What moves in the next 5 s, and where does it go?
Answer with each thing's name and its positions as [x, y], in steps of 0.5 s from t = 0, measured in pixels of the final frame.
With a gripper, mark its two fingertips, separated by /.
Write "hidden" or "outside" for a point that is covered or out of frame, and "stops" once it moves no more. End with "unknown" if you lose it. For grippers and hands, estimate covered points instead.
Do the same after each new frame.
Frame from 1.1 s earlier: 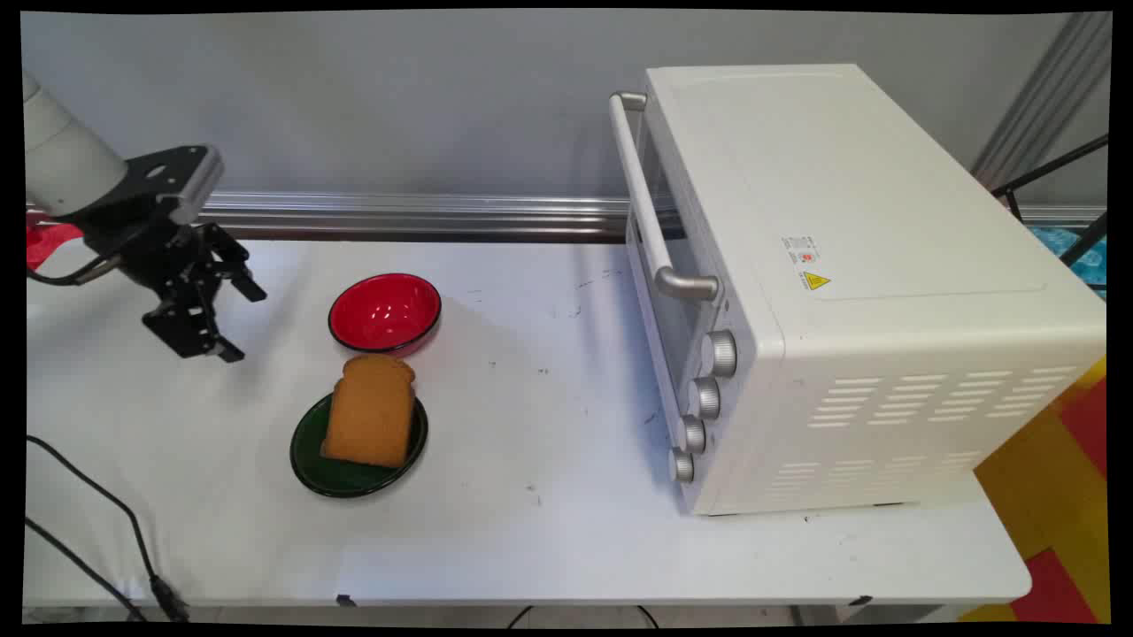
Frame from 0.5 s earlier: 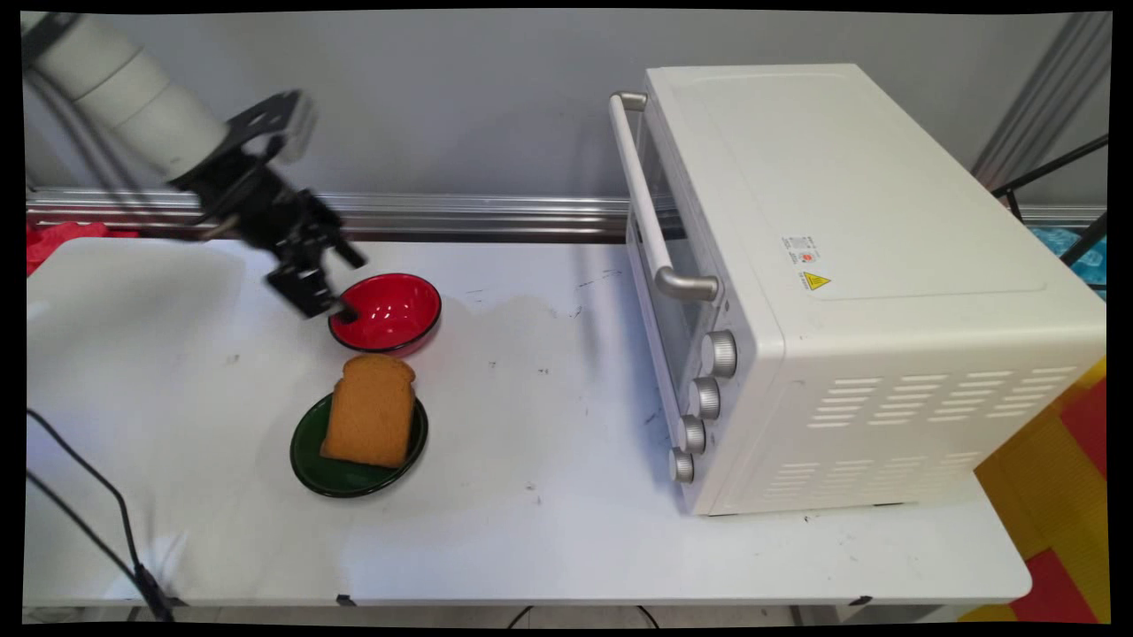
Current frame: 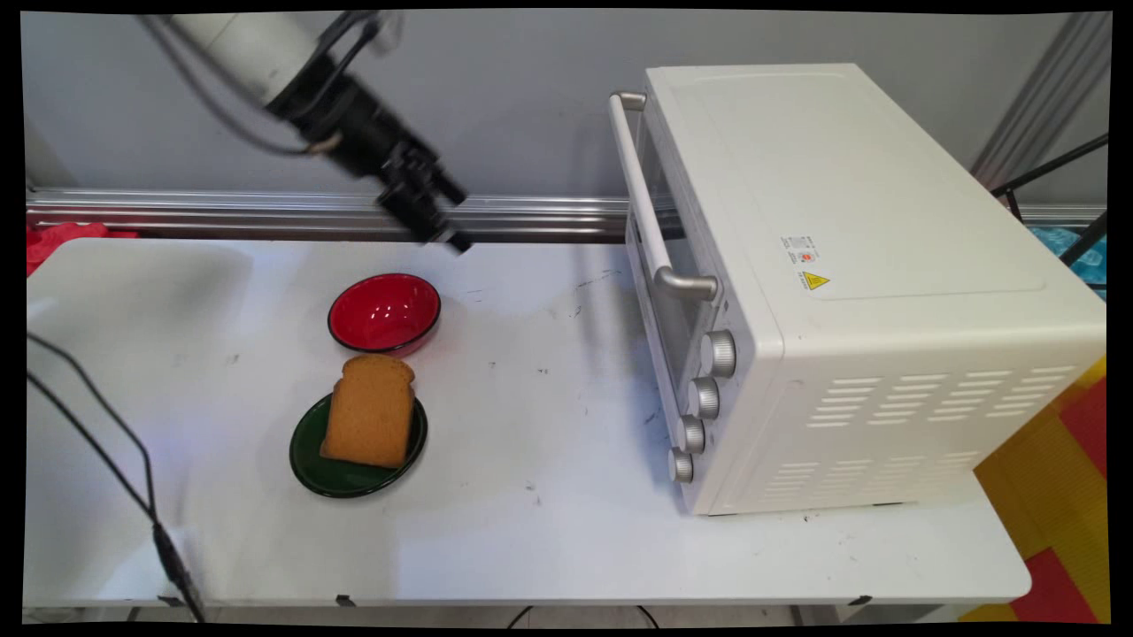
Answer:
toaster oven door: [662, 260] [662, 260] [662, 260] [662, 260] [662, 260] [662, 260] [662, 260] [658, 260] [633, 264] [605, 271] [585, 280]
robot gripper: [464, 246]/[460, 198] [542, 177]/[531, 136] [590, 147]/[580, 115] [617, 146]/[604, 123] [636, 152]/[614, 131] [652, 162]/[623, 148] [657, 175]/[629, 163] [651, 189]/[624, 178] [607, 211]/[580, 199] [557, 235]/[531, 222] [528, 257]/[501, 246]

